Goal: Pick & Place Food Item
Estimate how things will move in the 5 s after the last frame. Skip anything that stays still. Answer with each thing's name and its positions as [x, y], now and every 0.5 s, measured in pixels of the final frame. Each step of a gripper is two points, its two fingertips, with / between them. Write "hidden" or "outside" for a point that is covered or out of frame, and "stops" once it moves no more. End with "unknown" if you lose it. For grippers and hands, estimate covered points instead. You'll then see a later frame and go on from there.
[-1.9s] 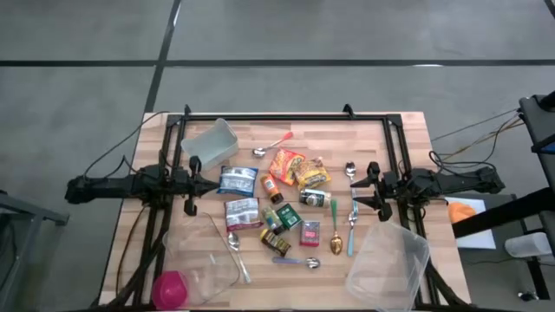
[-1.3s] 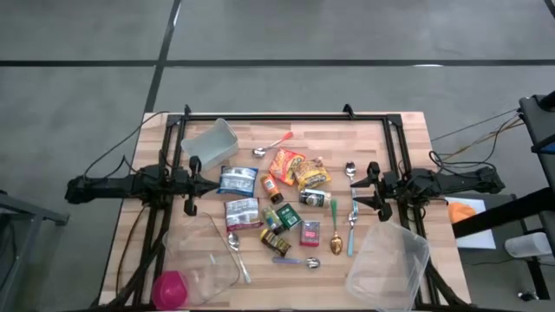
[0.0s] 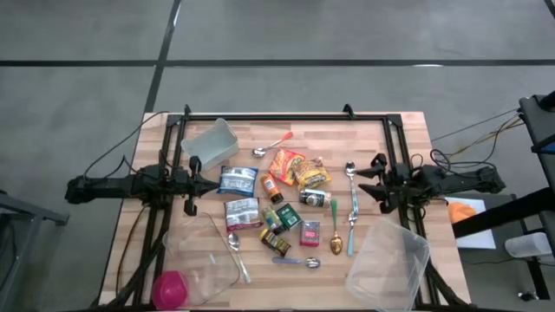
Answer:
robot's right gripper: [357, 184]/[355, 173] [349, 171]/[351, 161] [333, 170]/[336, 159] [327, 157]/[336, 152] [317, 161]/[327, 158] [314, 162]/[323, 161] [312, 164]/[322, 162] [313, 163]/[317, 162] [315, 160]/[315, 160] [312, 160]/[312, 160] [307, 161]/[307, 161]

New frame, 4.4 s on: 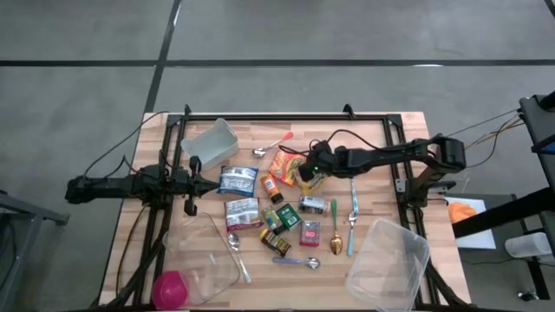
yellow snack bag: [310, 177] [307, 180] [298, 186] [297, 186] [297, 187] stops
robot's right gripper: [312, 160]/[312, 160] [310, 161]/[310, 161] [302, 166]/[302, 166] [302, 167]/[303, 167] [306, 169]/[307, 169] [300, 171]/[307, 167] [295, 169]/[307, 162] [291, 169]/[303, 162] [294, 169]/[298, 167] [296, 168]/[296, 168] [291, 168]/[291, 168]

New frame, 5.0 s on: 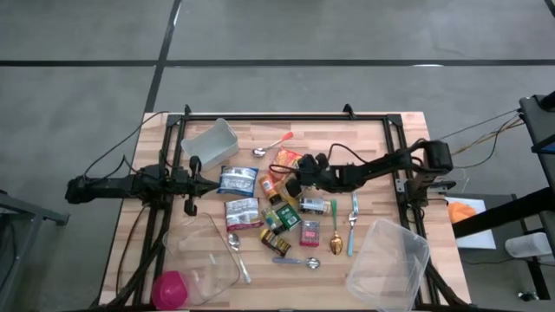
yellow snack bag: [292, 188] [290, 192] [279, 205] [267, 217] [253, 228] [240, 240] [231, 248] [222, 255] [224, 259] stops
robot's right gripper: [291, 168]/[291, 168] [283, 173]/[283, 173] [271, 187]/[271, 187] [267, 205]/[267, 205] [249, 223]/[249, 223] [232, 235]/[232, 235] [216, 246]/[216, 246] [213, 258]/[213, 258] [220, 262]/[220, 262] [219, 259]/[219, 259] [223, 265]/[216, 256]

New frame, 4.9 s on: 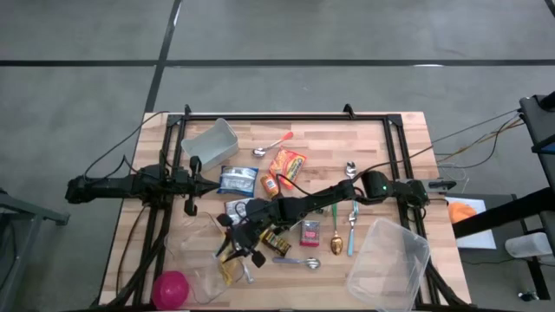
yellow snack bag: [225, 260] [218, 262] [212, 264] stops
robot's right gripper: [222, 263]/[217, 256] [225, 268]/[214, 254] [225, 268]/[213, 253] [226, 246]/[213, 233] [218, 233]/[209, 218] [230, 207]/[228, 190] [282, 184]/[284, 167] [328, 177]/[331, 161] [344, 176]/[347, 160] [343, 177]/[345, 161] [345, 169]/[348, 155]

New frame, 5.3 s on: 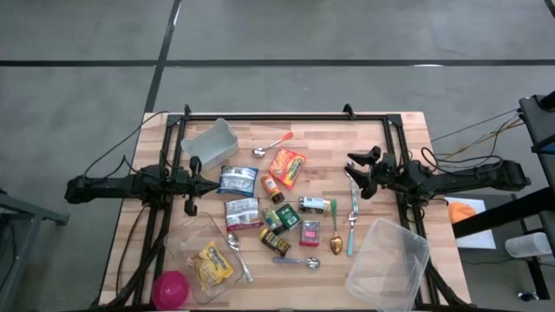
robot's left gripper: [220, 186]/[220, 186] [220, 183]/[220, 183] [227, 177]/[227, 177] [224, 175]/[224, 175] [219, 182]/[219, 182] [220, 184]/[220, 184] [218, 184]/[221, 186] [213, 186]/[226, 195] [216, 186]/[228, 196] [219, 186]/[231, 195] [224, 187]/[229, 191]

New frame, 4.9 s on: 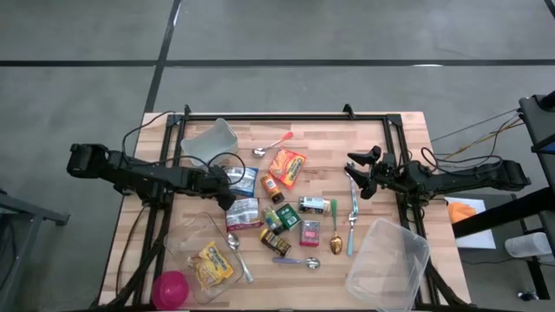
blue and white snack bag: [238, 181] [239, 180] [240, 180] [241, 179] [240, 181] [232, 201] [223, 222] [213, 231] [204, 231] stops
robot's left gripper: [222, 186]/[229, 192] [227, 189]/[227, 189] [229, 188]/[230, 188] [235, 182]/[236, 182] [233, 182]/[233, 182] [224, 192]/[224, 193] [212, 224]/[212, 224] [200, 235]/[199, 235] [197, 231]/[197, 232] stops

